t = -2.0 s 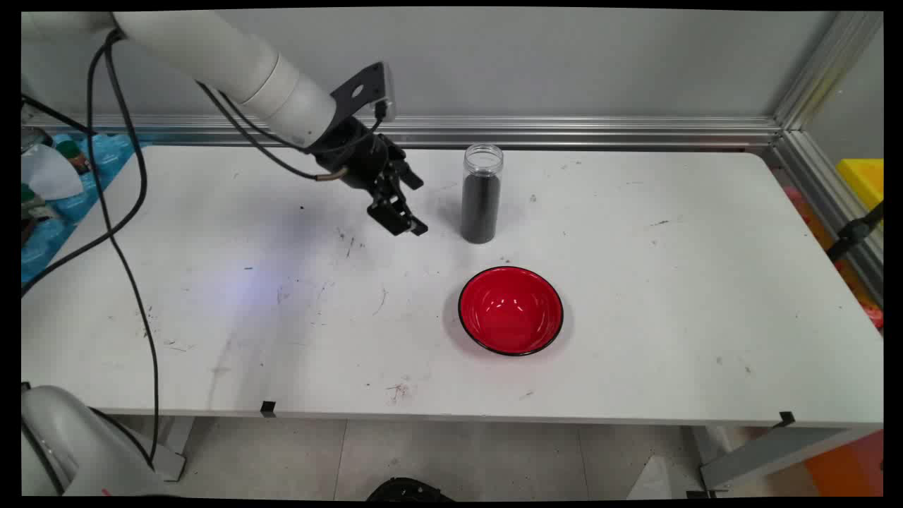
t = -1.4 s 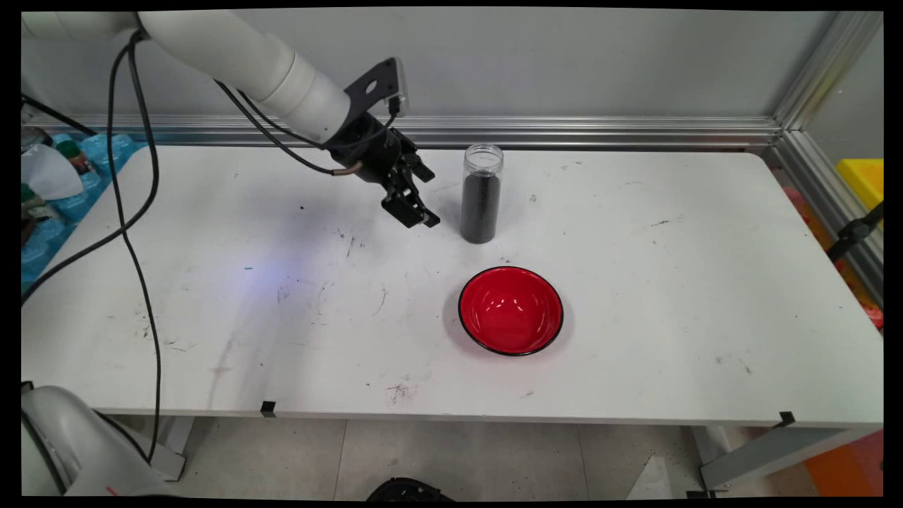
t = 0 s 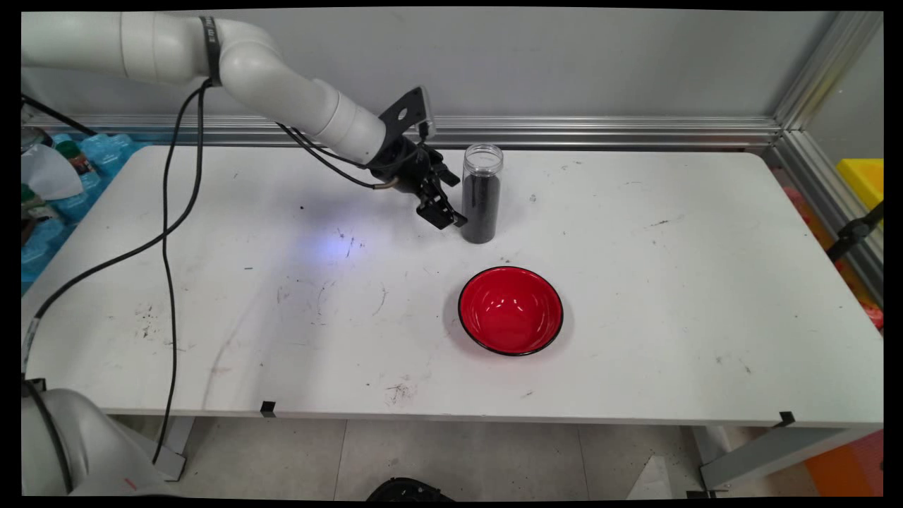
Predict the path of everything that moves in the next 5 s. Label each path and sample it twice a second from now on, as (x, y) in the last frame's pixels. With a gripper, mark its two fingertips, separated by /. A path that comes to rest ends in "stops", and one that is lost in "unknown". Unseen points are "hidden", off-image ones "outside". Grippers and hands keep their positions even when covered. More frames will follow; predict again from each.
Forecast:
clear bottle of dark granules: (480, 195) (480, 195) (480, 195) (480, 195) (480, 195) (482, 195) (485, 194) (490, 189) (495, 183) (498, 176) (495, 176)
black two-finger gripper: (464, 222)/(457, 182) (468, 226)/(461, 187) (473, 227)/(465, 191) (477, 227)/(467, 192) (481, 227)/(473, 193) (486, 225)/(479, 195) (490, 222)/(485, 197) (495, 218)/(490, 192) (499, 214)/(495, 188) (501, 208)/(495, 181) (496, 210)/(493, 179)

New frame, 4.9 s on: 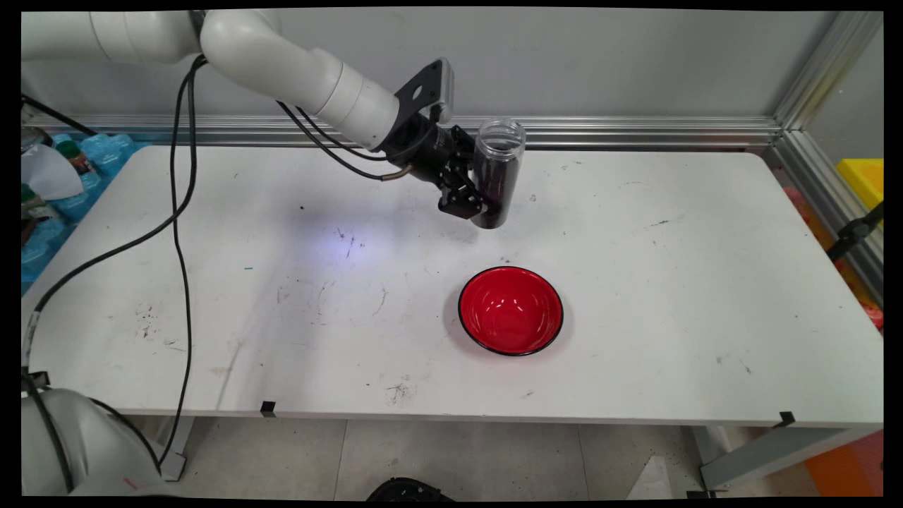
clear bottle of dark granules: (495, 175) (495, 182) (500, 191) (506, 201) (512, 209) (521, 210) (528, 212) (530, 218) (533, 222) (537, 224) (544, 223)
black two-finger gripper: (497, 209)/(492, 179) (495, 215)/(495, 181) (496, 225)/(503, 180) (500, 230)/(512, 182) (504, 229)/(521, 185) (514, 224)/(535, 186) (523, 222)/(546, 188) (529, 222)/(552, 194) (536, 221)/(557, 198) (543, 219)/(562, 199) (551, 214)/(569, 198)

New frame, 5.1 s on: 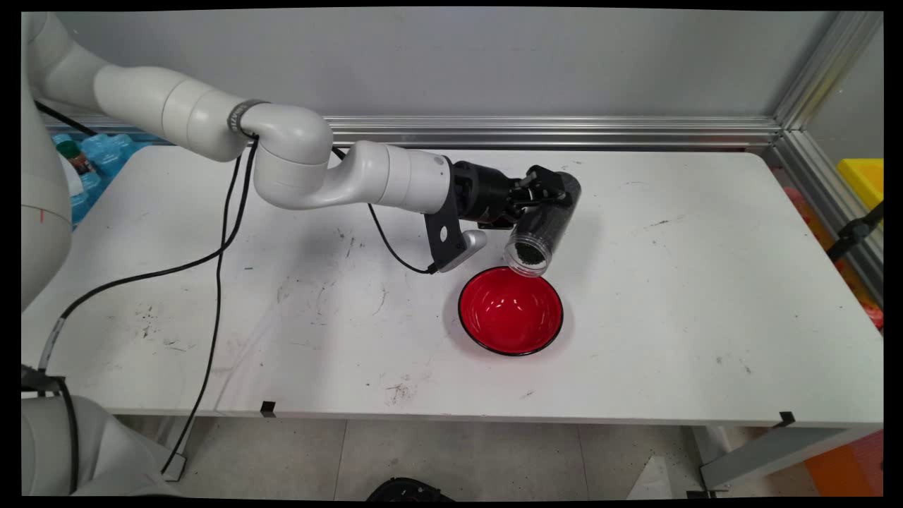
clear bottle of dark granules: (545, 223) (550, 224) (553, 224) (550, 223) (550, 216) (556, 212) (562, 213) (563, 219) (564, 225) stops
black two-finger gripper: (552, 213)/(570, 198) (560, 213)/(577, 199) (563, 212)/(580, 200) (563, 209)/(577, 199) (565, 201)/(580, 192) (572, 195)/(588, 187) (577, 195)/(595, 189) (578, 201)/(595, 196) (579, 206)/(595, 204) stops

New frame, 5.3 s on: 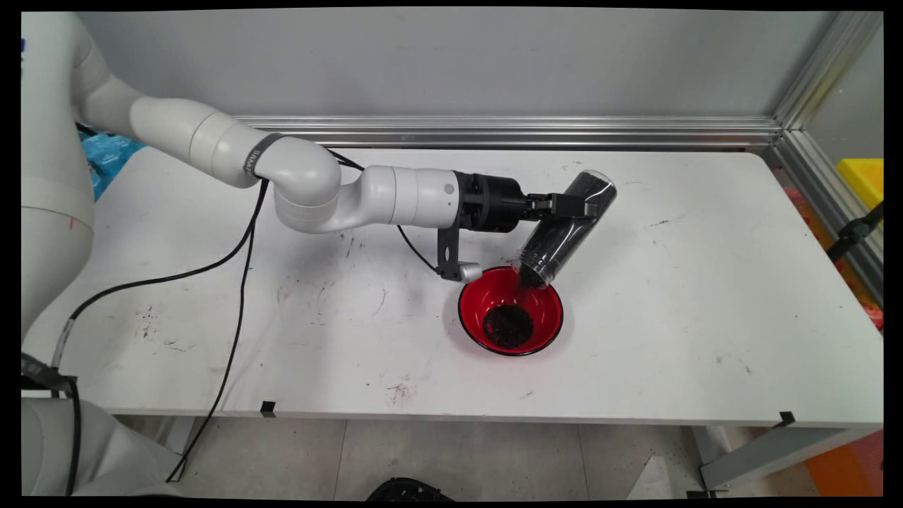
clear bottle of dark granules: (567, 229) (570, 230) (570, 230) (569, 230) (567, 229) (567, 227) (562, 226) (551, 222) (545, 219) (544, 213) (542, 204)
black two-finger gripper: (583, 209)/(598, 209) (585, 210)/(602, 211) (586, 210)/(602, 213) (584, 210)/(601, 212) (583, 209)/(599, 210) (583, 208)/(598, 209) (578, 206)/(593, 205) (568, 205)/(583, 199) (562, 202)/(578, 194) (557, 199)/(573, 187) (550, 197)/(569, 177)

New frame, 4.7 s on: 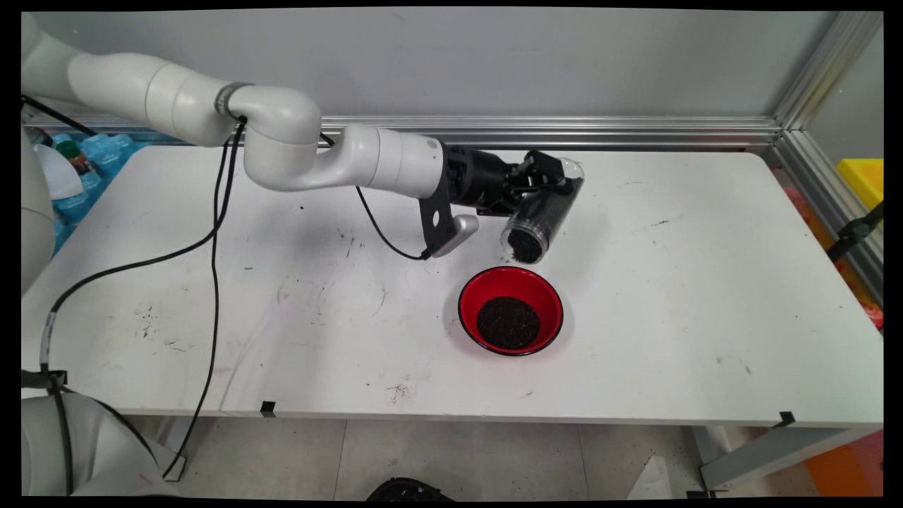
clear bottle of dark granules: (543, 210) (541, 198) (519, 187) (495, 176) (469, 168) (460, 158) (501, 134) (555, 112) (586, 104) (602, 105) (591, 110)
black two-finger gripper: (555, 198)/(571, 183) (545, 196)/(566, 172) (516, 193)/(536, 165) (485, 189)/(504, 158) (453, 187)/(470, 154) (446, 181)/(457, 147) (494, 163)/(497, 128) (552, 145)/(549, 109) (586, 141)/(580, 104) (603, 144)/(596, 106) (594, 148)/(587, 112)

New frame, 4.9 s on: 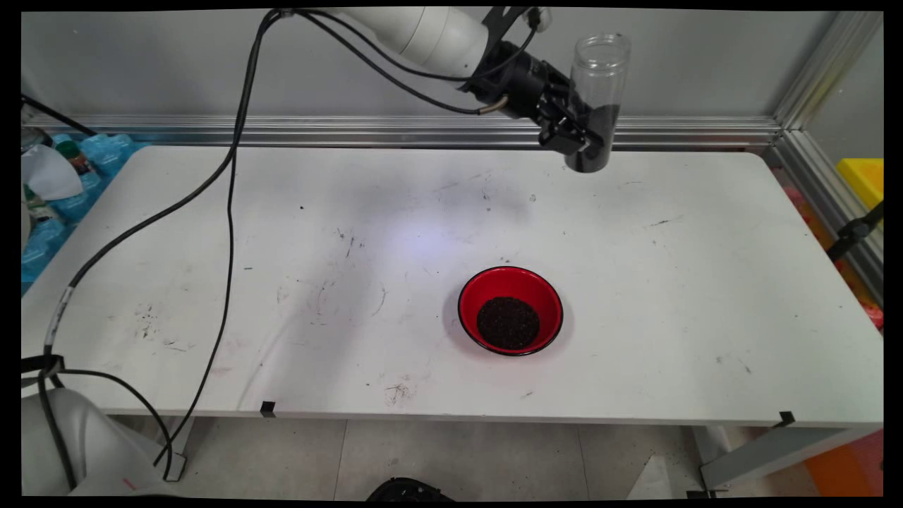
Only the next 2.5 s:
clear bottle of dark granules: (595, 106) (561, 139) (541, 167) (528, 185) (520, 195) (515, 201)
black two-finger gripper: (598, 144)/(591, 107) (565, 174)/(558, 142) (543, 201)/(538, 170) (529, 217)/(526, 188) (519, 225)/(516, 197) (514, 230)/(510, 202)

